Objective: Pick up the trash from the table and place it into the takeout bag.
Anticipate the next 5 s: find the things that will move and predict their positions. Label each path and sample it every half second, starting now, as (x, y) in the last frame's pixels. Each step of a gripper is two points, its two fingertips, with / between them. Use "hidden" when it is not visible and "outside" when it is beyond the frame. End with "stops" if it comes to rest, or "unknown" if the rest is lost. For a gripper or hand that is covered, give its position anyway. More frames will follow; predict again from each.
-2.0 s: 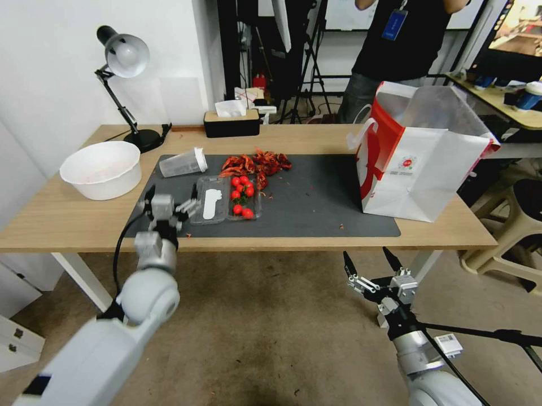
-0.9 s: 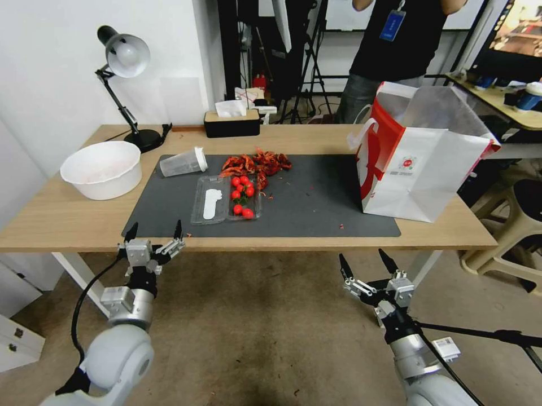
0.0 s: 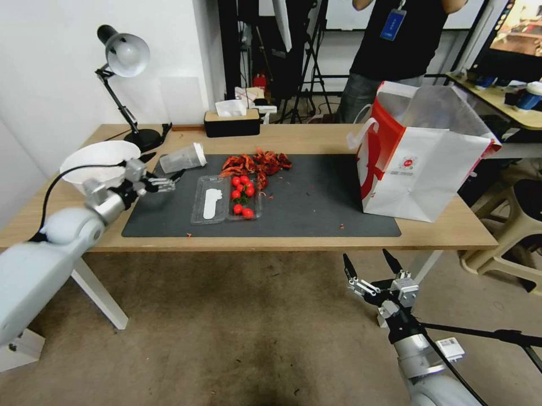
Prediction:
clear plastic cup with white lid: (184, 158) (183, 158) (183, 159) (183, 159) (184, 159) (184, 158) (185, 157) (219, 140) (302, 99) (386, 64) (448, 63)
robot's left gripper: (142, 156)/(174, 169) (164, 142)/(190, 159) (173, 133)/(194, 153) (174, 141)/(191, 163) (173, 146)/(186, 169) (177, 151)/(188, 175) (179, 156)/(185, 170) (188, 150)/(190, 154) (298, 104)/(298, 104) (387, 78)/(387, 78) (456, 69)/(456, 69)
robot's right gripper: (383, 251)/(345, 256) (383, 250)/(345, 256) (390, 252)/(351, 257) (389, 253)/(351, 258) (391, 254)/(353, 259) (391, 255)/(352, 259) (389, 256)/(351, 260) (388, 255)/(350, 260) (385, 252)/(347, 257) (391, 254)/(352, 258) (394, 256)/(355, 260)

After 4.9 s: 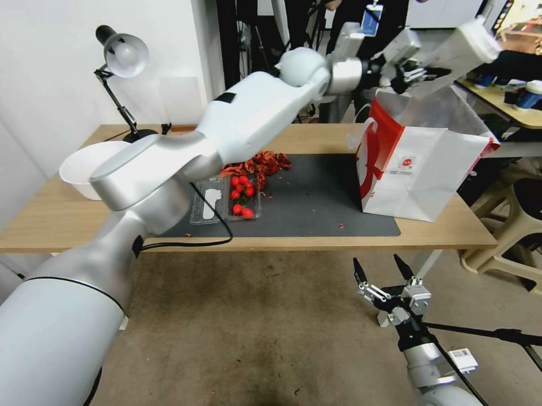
clear plastic cup with white lid: (451, 58) (434, 81) (428, 98) hidden hidden hidden hidden hidden hidden hidden hidden
robot's left gripper: (452, 69)/(452, 70) (426, 91)/(426, 92) (418, 99)/(421, 105) (415, 92)/(426, 117) (388, 58)/(421, 82) (289, 71)/(327, 81) (243, 111)/(280, 118) (189, 151)/(226, 156) (160, 198)/(200, 199) (148, 230)/(189, 230) (145, 254)/(186, 252)

